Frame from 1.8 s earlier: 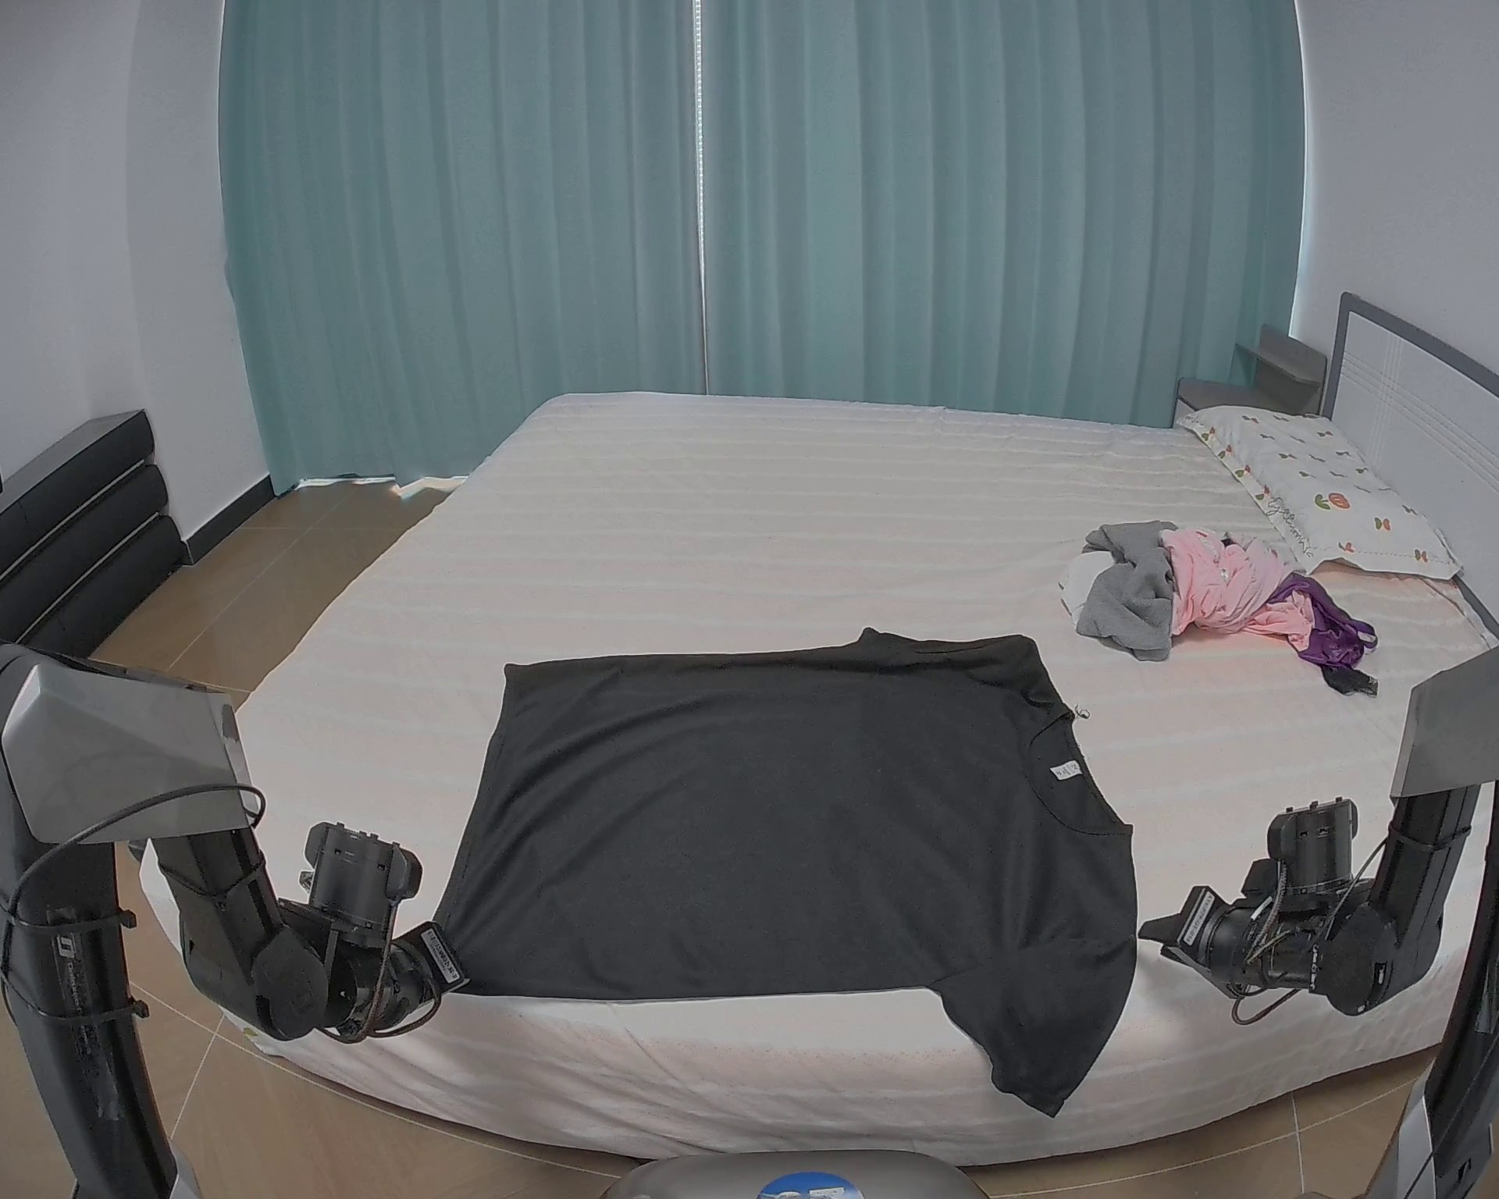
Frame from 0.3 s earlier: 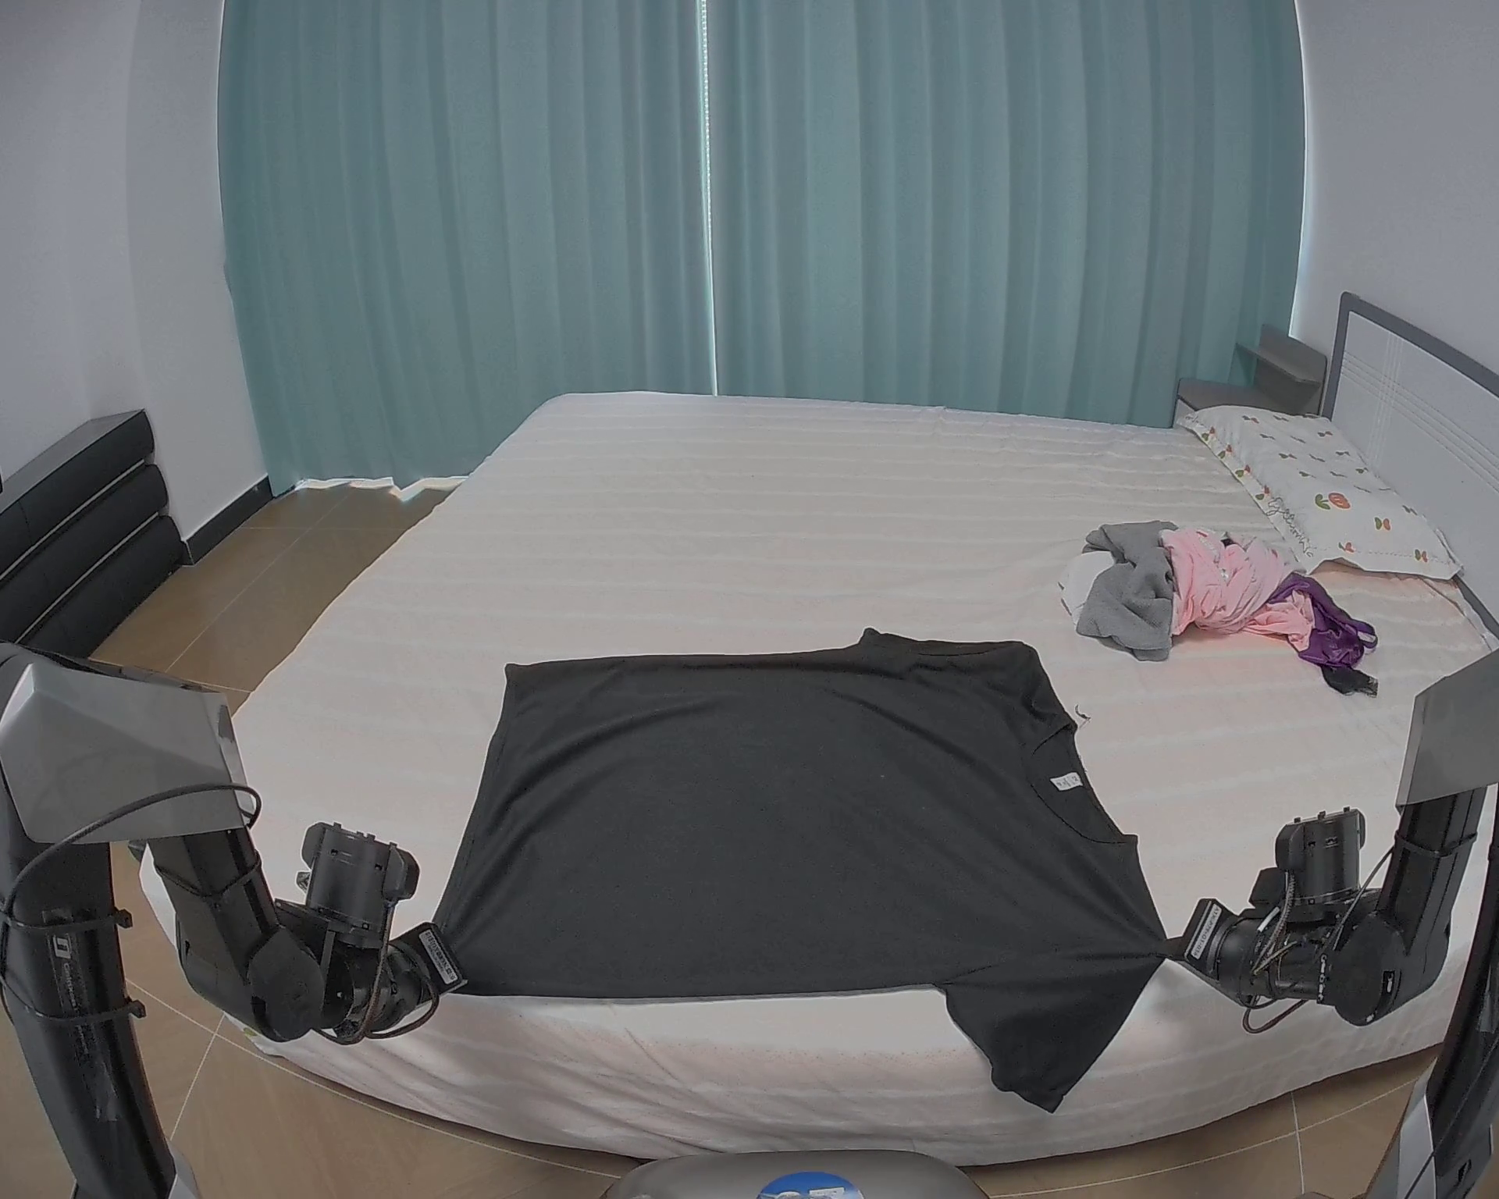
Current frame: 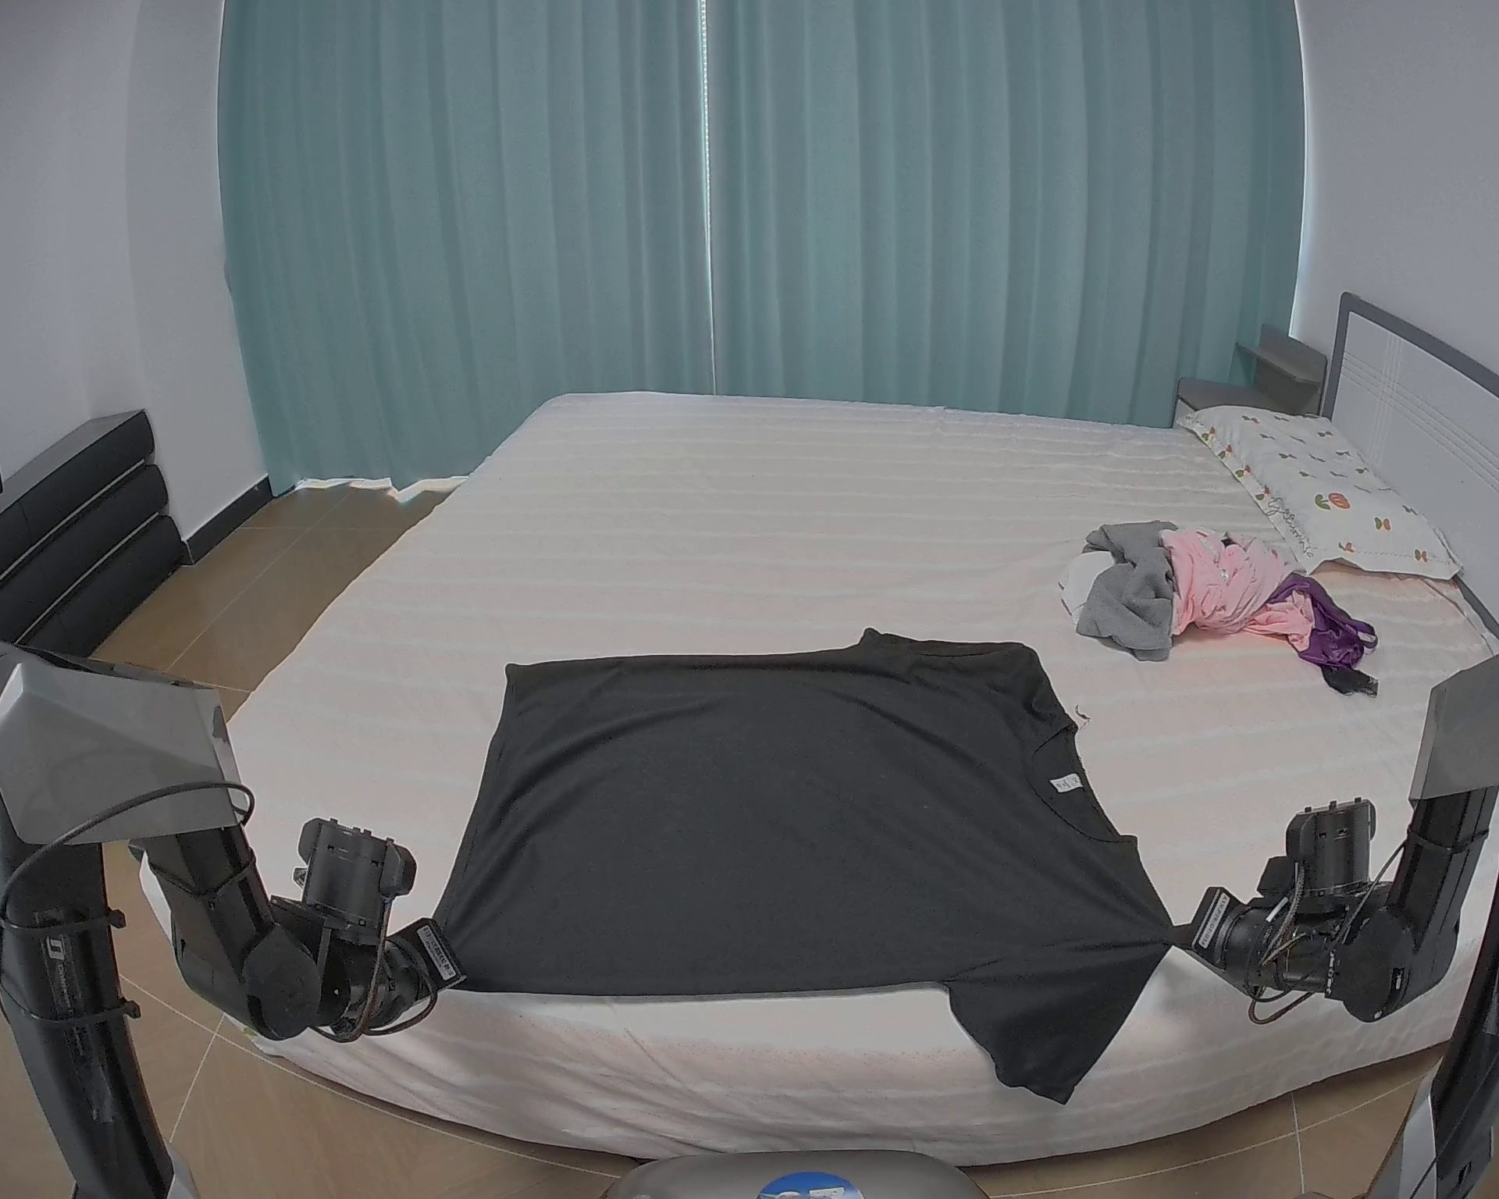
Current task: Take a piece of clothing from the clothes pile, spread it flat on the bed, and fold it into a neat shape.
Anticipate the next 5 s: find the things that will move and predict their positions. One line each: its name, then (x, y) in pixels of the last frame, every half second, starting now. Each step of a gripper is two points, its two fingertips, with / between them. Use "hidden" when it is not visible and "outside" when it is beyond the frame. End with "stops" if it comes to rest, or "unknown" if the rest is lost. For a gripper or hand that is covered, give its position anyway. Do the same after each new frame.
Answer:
robot's left gripper: (425, 971)/(430, 968) (417, 923)/(422, 920) (418, 927)/(427, 921) (409, 972)/(493, 924) (410, 983)/(503, 951) (454, 975)/(461, 972) (413, 933)/(418, 931) (421, 928)/(425, 925) (436, 940)/(440, 937) stops
robot's right gripper: (1171, 936)/(1174, 939) (1163, 910)/(1166, 912) (1153, 905)/(1156, 907) (1148, 910)/(1151, 913) (1148, 909)/(1151, 911) (1148, 906)/(1152, 909) (1147, 854)/(1150, 857) (1111, 829)/(1132, 845) (1096, 862)/(1156, 900) (1047, 915)/(1110, 940) (1029, 900)/(1092, 926)

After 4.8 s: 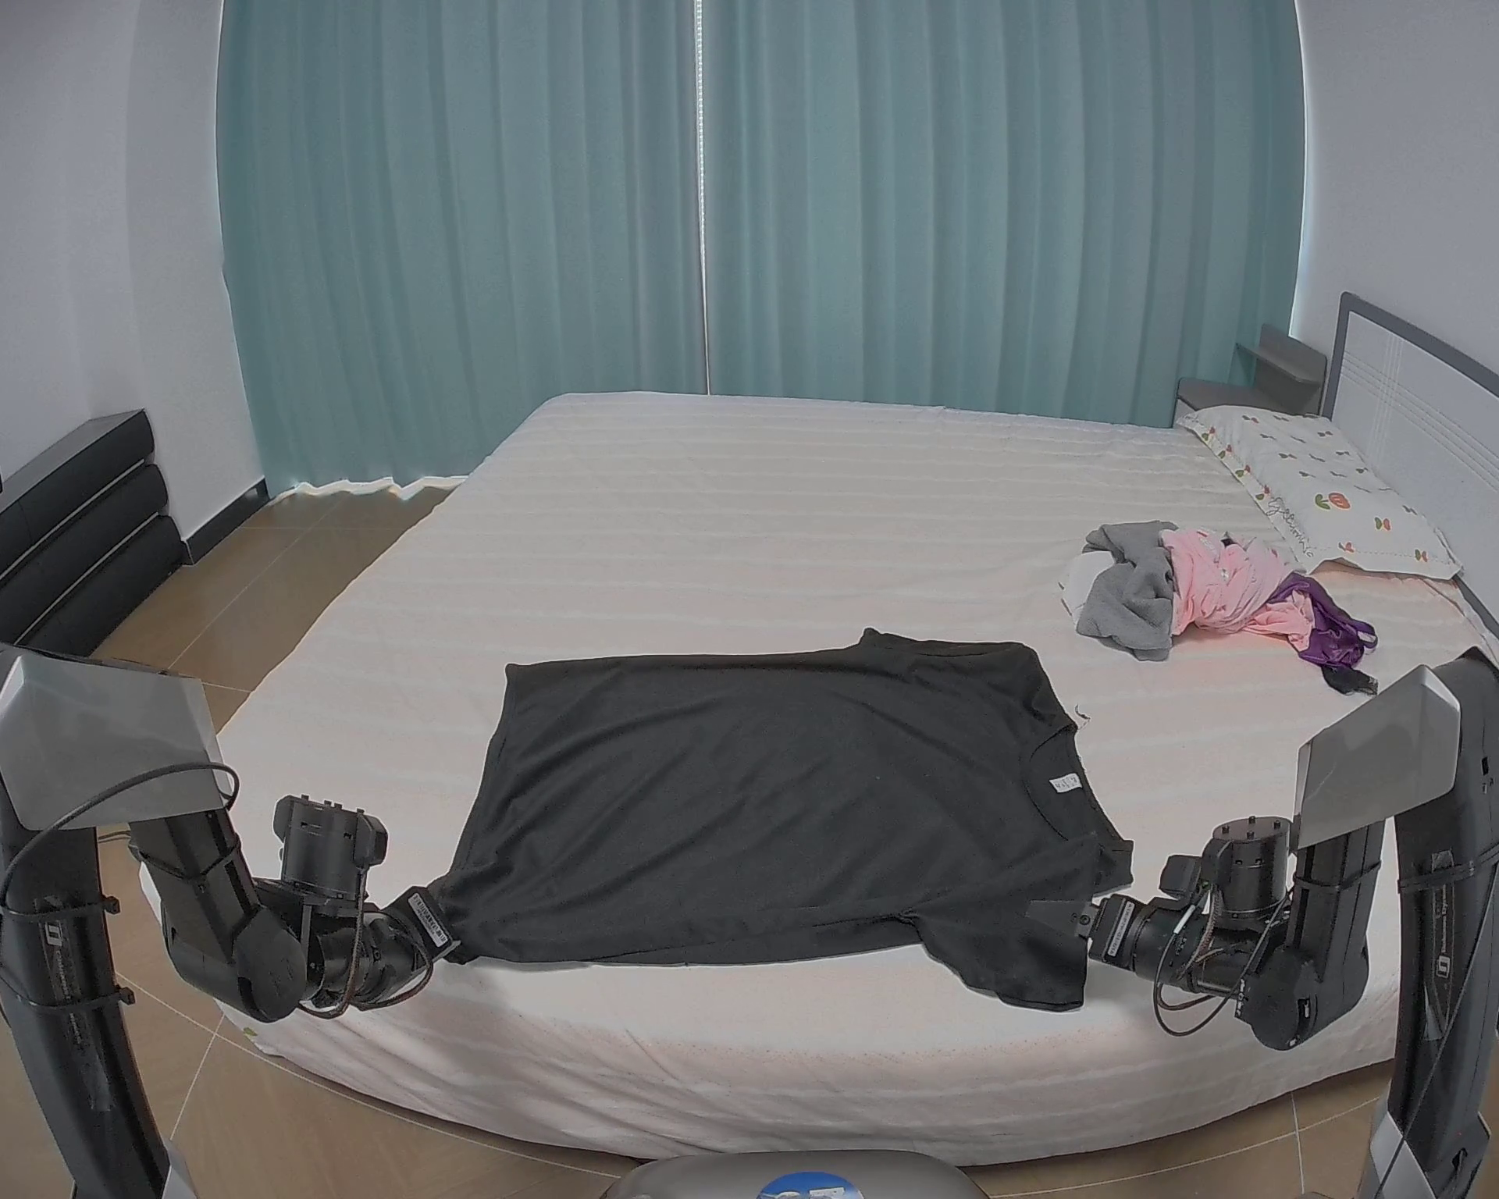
black T-shirt: (803, 815) (803, 815) (803, 817) (803, 821) (803, 826) (796, 840) (794, 858) (796, 875) (799, 882) (803, 887) (806, 862)
robot's left gripper: (438, 943)/(442, 940) (438, 943)/(442, 940) (432, 929)/(436, 926) (411, 925)/(415, 922) (397, 937)/(402, 934) (389, 973)/(394, 971) (386, 989)/(391, 988) (381, 1014)/(386, 1013) (372, 1033)/(378, 1032) (371, 1005)/(376, 1004) (385, 922)/(391, 921)
robot's right gripper: (1034, 909)/(1096, 934) (1058, 913)/(1075, 920) (1103, 923)/(1106, 925) (1127, 937)/(1130, 938) (1146, 947)/(1149, 948) (1159, 978)/(1162, 979) (1170, 1016)/(1173, 1017) (1184, 1040)/(1187, 1041) (1195, 1059)/(1198, 1059) (1205, 1040)/(1209, 1040) (1187, 946)/(1190, 946)

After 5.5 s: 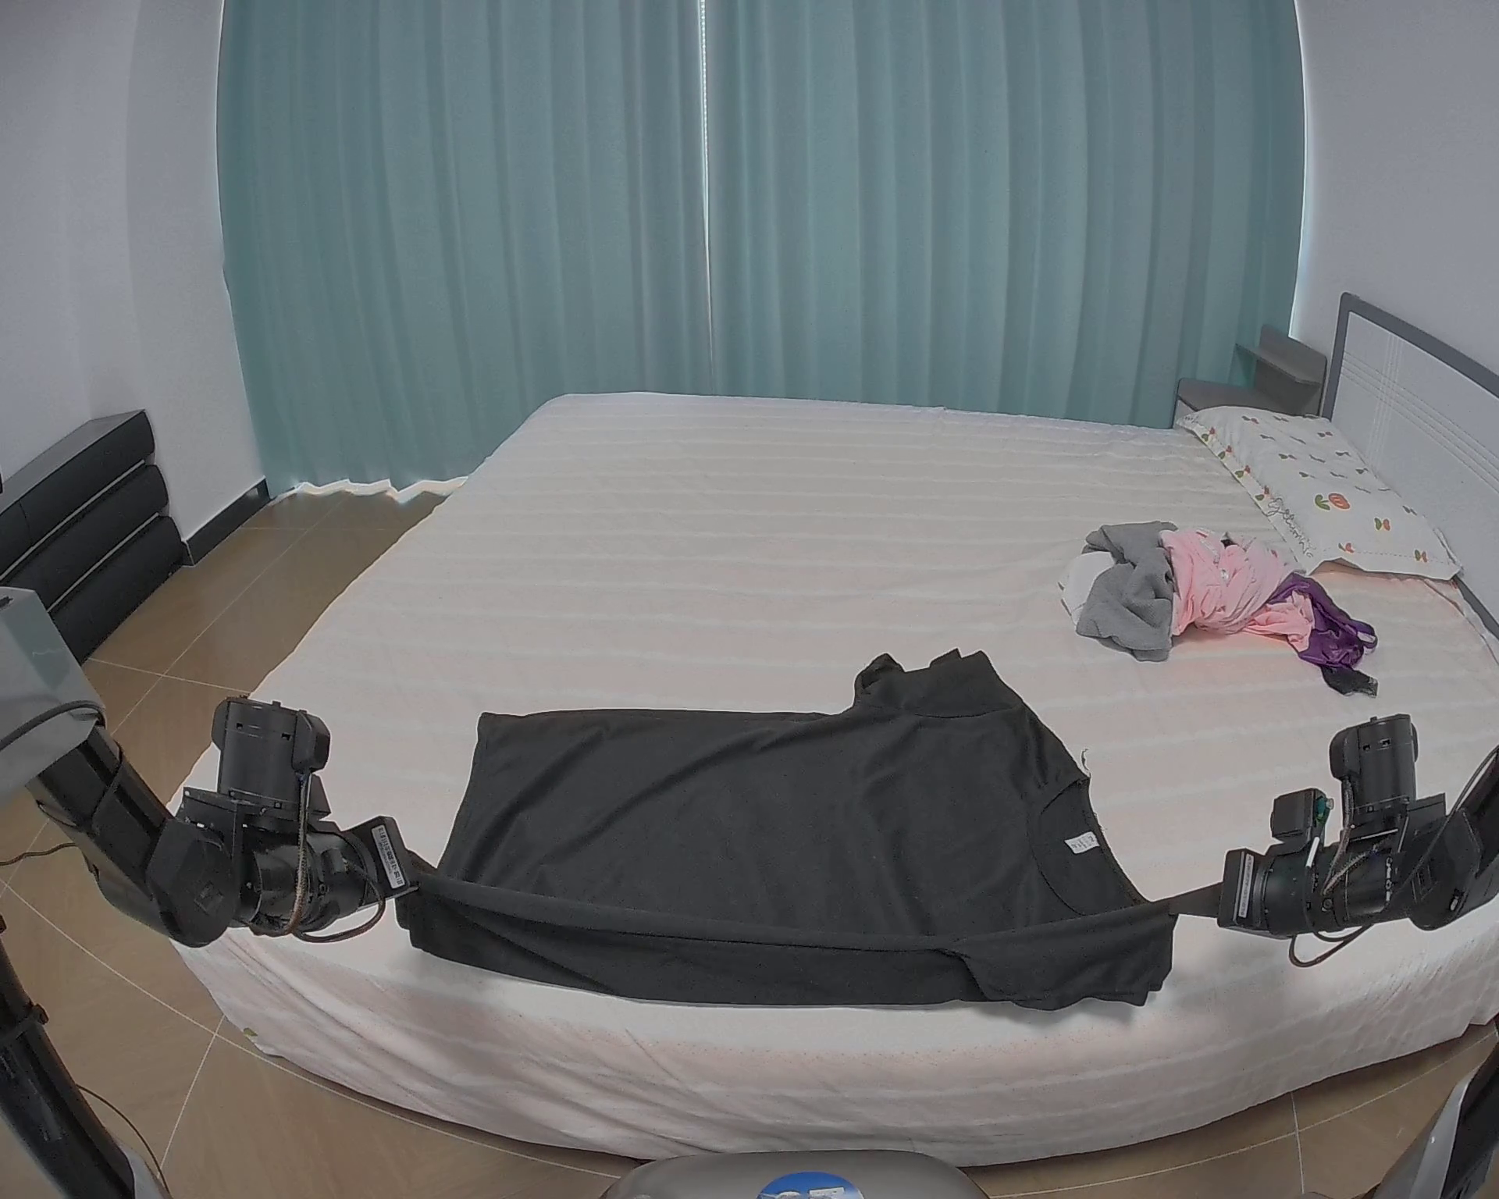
black T-shirt: (803, 855) (803, 854) (803, 853) (803, 852) (808, 852) (813, 852) (818, 854) (819, 862) (822, 883) stops
robot's left gripper: (393, 870)/(398, 868) (416, 861)/(421, 859) (436, 868)/(441, 866) (417, 888)/(479, 861) (363, 880)/(448, 835) (367, 899)/(442, 835) (370, 902)/(445, 838) (393, 901)/(467, 834) (428, 911)/(507, 848) (441, 913)/(522, 852) (445, 908)/(525, 849)
robot's right gripper: (1174, 906)/(1178, 907) (1146, 871)/(1149, 873) (1115, 865)/(1118, 867) (1089, 862)/(1124, 878) (1099, 848)/(1163, 893) (1121, 847)/(1177, 902) (1119, 852)/(1175, 908) (1113, 861)/(1171, 916) (1111, 869)/(1169, 923) (1109, 877)/(1168, 931) (1103, 879)/(1161, 930)

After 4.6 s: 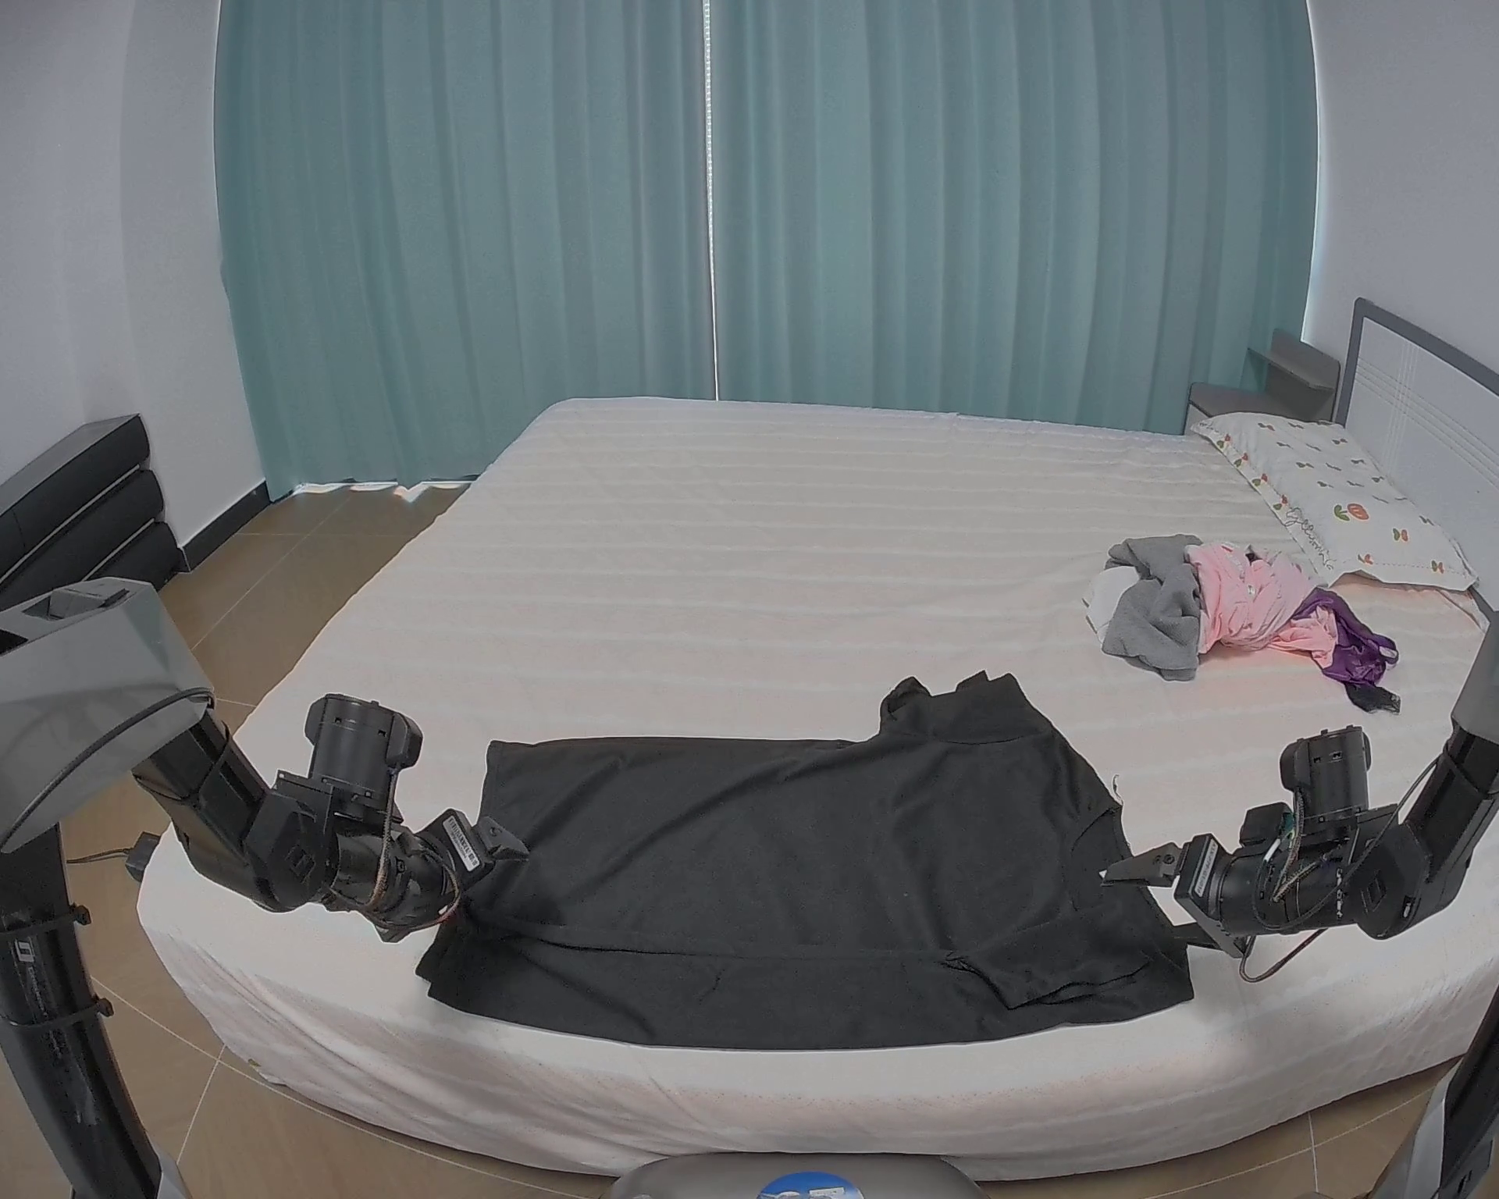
robot's left gripper: (439, 912)/(519, 851) (446, 913)/(527, 854) (467, 901)/(474, 896) (443, 893)/(448, 890) (441, 888)/(446, 885) (441, 888)/(446, 885) (442, 888)/(447, 885) (441, 886)/(445, 883) (435, 876)/(440, 873) stops
robot's right gripper: (1108, 878)/(1167, 932) (1103, 883)/(1162, 933) (1104, 884)/(1164, 934) (1098, 878)/(1159, 921) (1081, 879)/(1145, 913) (1067, 885)/(1131, 917) (1095, 904)/(1109, 910) (1133, 891)/(1137, 893) (1154, 881)/(1158, 883) (1173, 878)/(1176, 880) (1154, 865)/(1157, 867)

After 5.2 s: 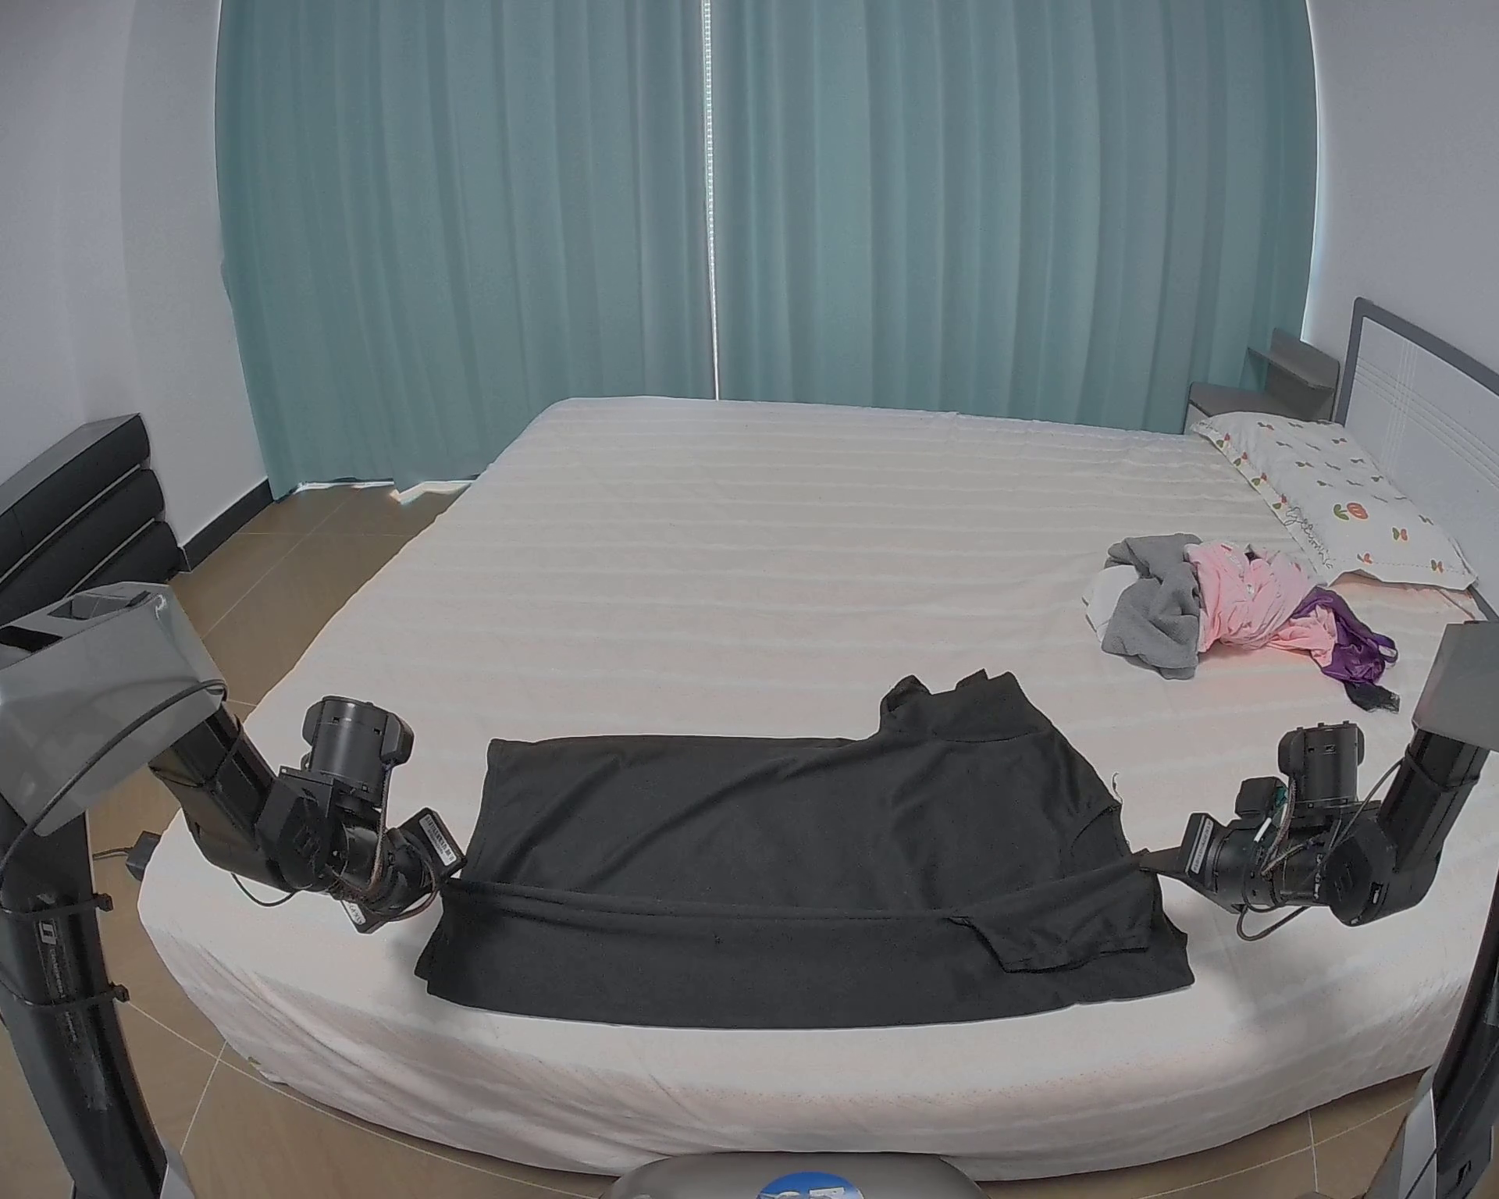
robot's left gripper: (434, 880)/(439, 877) (443, 885)/(448, 882) (402, 907)/(480, 850) (393, 793)/(463, 727) (457, 727)/(520, 664) (472, 729)/(533, 671) (481, 744)/(541, 689) (486, 751)/(543, 701) (490, 722)/(493, 719) stops
robot's right gripper: (1146, 864)/(1149, 866) (1134, 875)/(1137, 877) (1104, 846)/(1158, 890) (1104, 824)/(1153, 882) (1103, 833)/(1147, 896) (1095, 849)/(1138, 913) (1090, 855)/(1135, 918) (1090, 857)/(1135, 920) (1085, 836)/(1132, 896) (1048, 745)/(1101, 804) (1011, 686)/(1075, 739)

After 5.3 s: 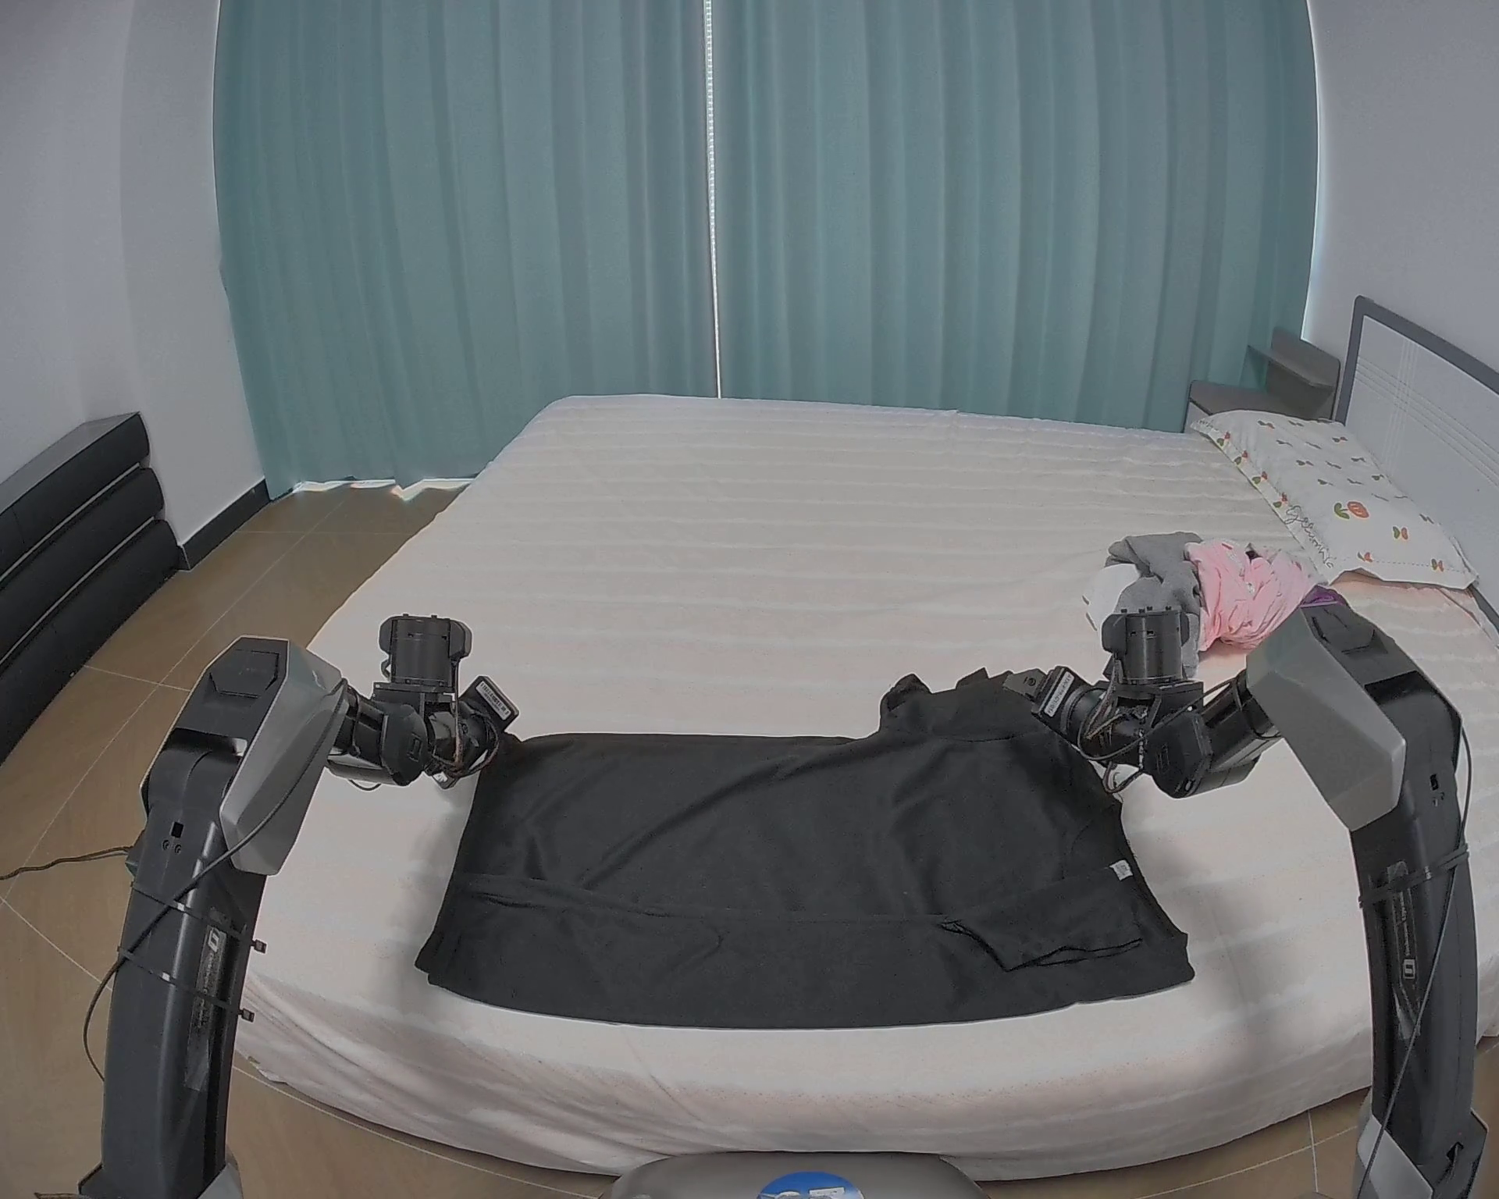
black T-shirt: (817, 876) (817, 876) (817, 876) (817, 876) (810, 868) (804, 859) (805, 868) (804, 882) (804, 898) (806, 913) (806, 916)
robot's left gripper: (491, 728)/(494, 725) (491, 732)/(494, 729) (491, 732)/(494, 729) (499, 735)/(502, 732) (479, 706)/(482, 703) (451, 691)/(454, 688) (446, 711)/(450, 707) (428, 736)/(431, 732) (424, 786)/(428, 783) (422, 832)/(426, 830) (430, 860)/(442, 853)
robot's right gripper: (1013, 687)/(1076, 734) (1021, 686)/(1081, 732) (1020, 699)/(1074, 740) (1057, 721)/(1060, 724) (1068, 709)/(1071, 712) (1086, 688)/(1089, 691) (1086, 710)/(1090, 714) (1102, 740)/(1105, 743) (1116, 801)/(1120, 805) (1140, 833)/(1143, 836) (1131, 857)/(1141, 863)

